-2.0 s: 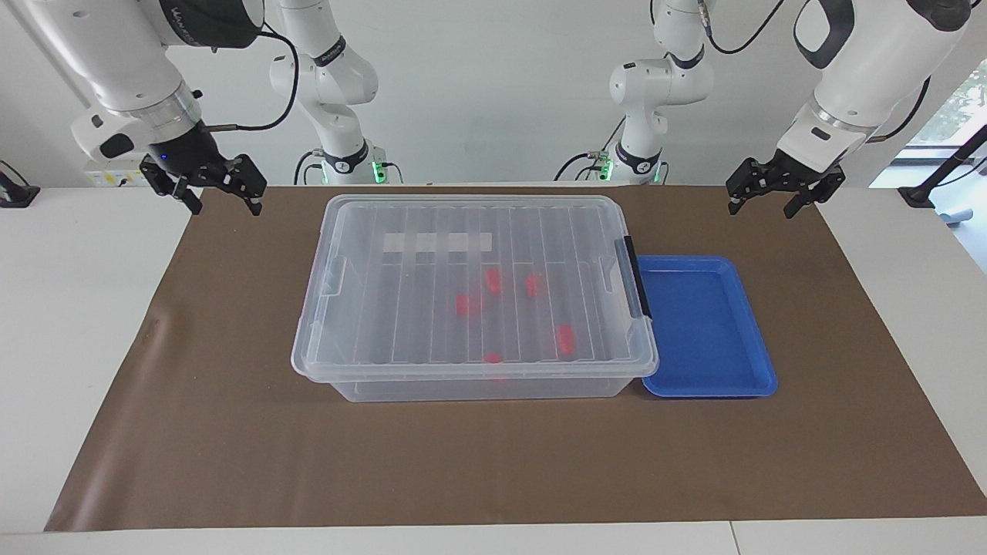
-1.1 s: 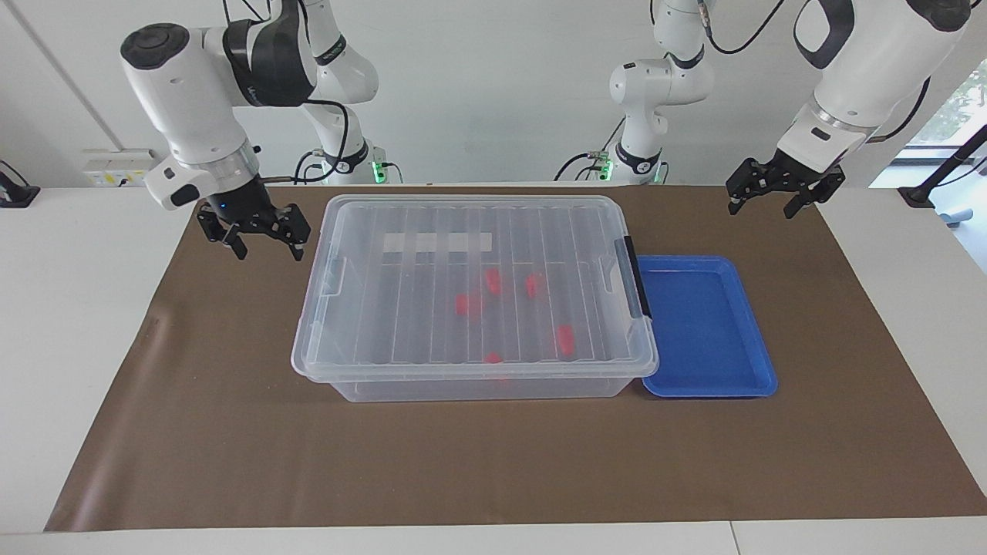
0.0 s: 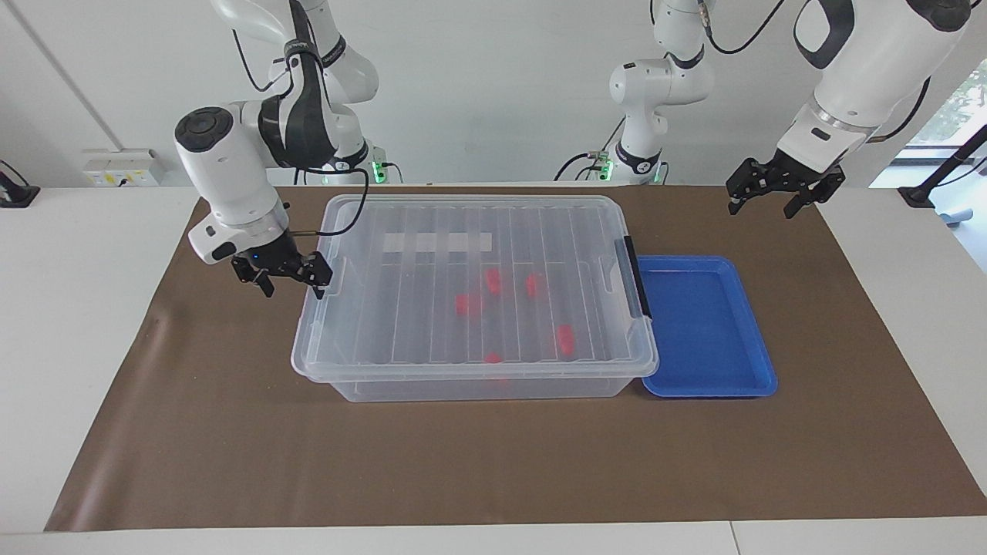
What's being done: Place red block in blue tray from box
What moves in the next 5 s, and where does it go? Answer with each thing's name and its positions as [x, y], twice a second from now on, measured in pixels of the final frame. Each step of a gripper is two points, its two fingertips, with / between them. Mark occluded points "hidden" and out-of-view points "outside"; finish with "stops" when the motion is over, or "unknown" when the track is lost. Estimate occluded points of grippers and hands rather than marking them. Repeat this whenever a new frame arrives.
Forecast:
clear plastic lid: [475, 282] [440, 281] [408, 281] [376, 279] [351, 279] [333, 279] [325, 279] stops
robot's left gripper: [738, 209]/[790, 212] [738, 209]/[790, 212] [738, 209]/[790, 212] [738, 209]/[790, 212] [735, 209]/[787, 212] [725, 213]/[778, 217] [655, 230]/[707, 231] [573, 269]/[620, 267] [553, 311]/[597, 310] [550, 334]/[592, 334] [550, 343]/[582, 343]
robot's right gripper: [272, 294]/[319, 296] [238, 294]/[286, 293] [206, 295]/[256, 292] [176, 293]/[228, 289] [150, 289]/[203, 285] [133, 287]/[188, 282] [125, 285]/[179, 280] [121, 277]/[177, 270] [195, 248]/[252, 244] [213, 232]/[270, 230] [220, 231]/[275, 228]

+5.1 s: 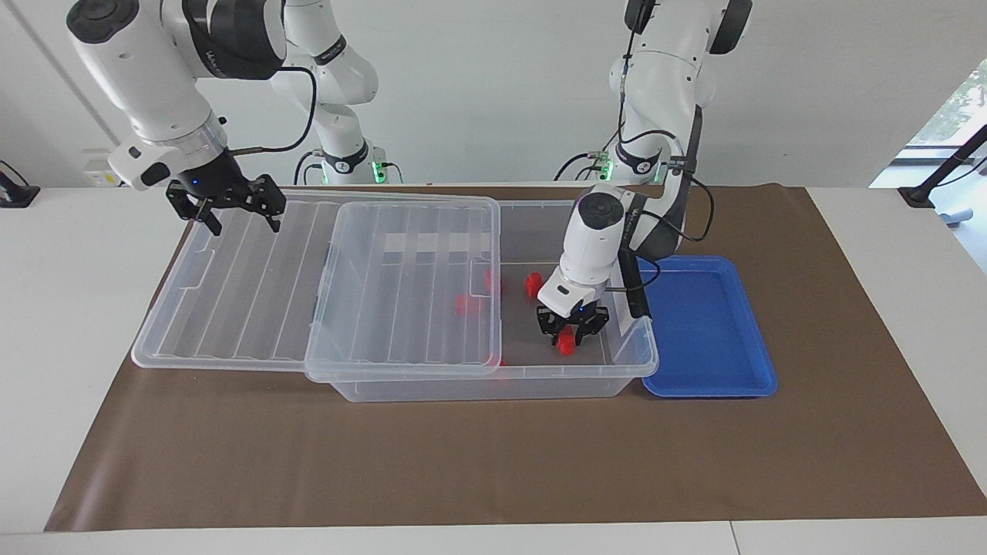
clear plastic lid: [324, 279] [324, 279] [324, 279] [326, 279] [345, 280] [389, 282] [434, 282] [462, 282] [466, 282] stops
red block: [566, 341] [573, 330] [610, 280] [668, 272] [703, 303] [702, 325] stops
robot's left gripper: [554, 343]/[577, 343] [563, 334]/[579, 333] [594, 274]/[611, 274] [664, 270]/[683, 270] [694, 312]/[711, 313] [693, 326]/[709, 327] [691, 329]/[706, 330] [684, 327]/[725, 330] [706, 298]/[754, 301] [731, 258]/[784, 261] [736, 226]/[789, 231]
robot's right gripper: [220, 231]/[275, 228] [226, 236]/[267, 232] [158, 249]/[159, 249] [151, 278]/[151, 278] [178, 285]/[178, 285] [220, 292]/[221, 292] [263, 294]/[263, 294] [294, 292]/[295, 292] stops

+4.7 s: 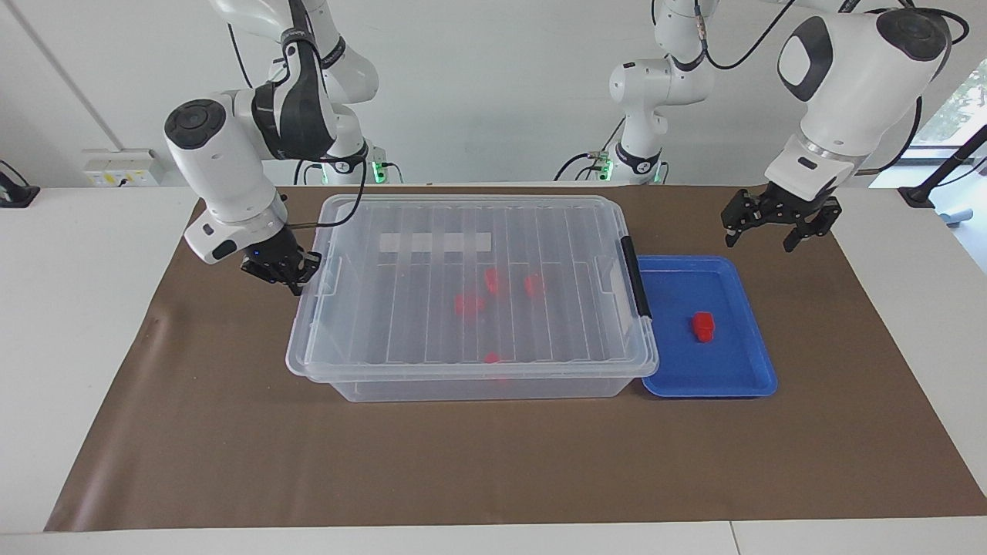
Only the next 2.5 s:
robot's left gripper: [735, 242]/[789, 245] [733, 220]/[785, 223] [730, 218]/[781, 220] [726, 222]/[778, 224] [733, 219]/[785, 220] [733, 217]/[785, 219]
robot's right gripper: [299, 292]/[299, 292] [299, 292]/[299, 292] [305, 291]/[305, 291] [300, 289]/[304, 289] [244, 245]/[290, 247] [214, 204]/[269, 208]

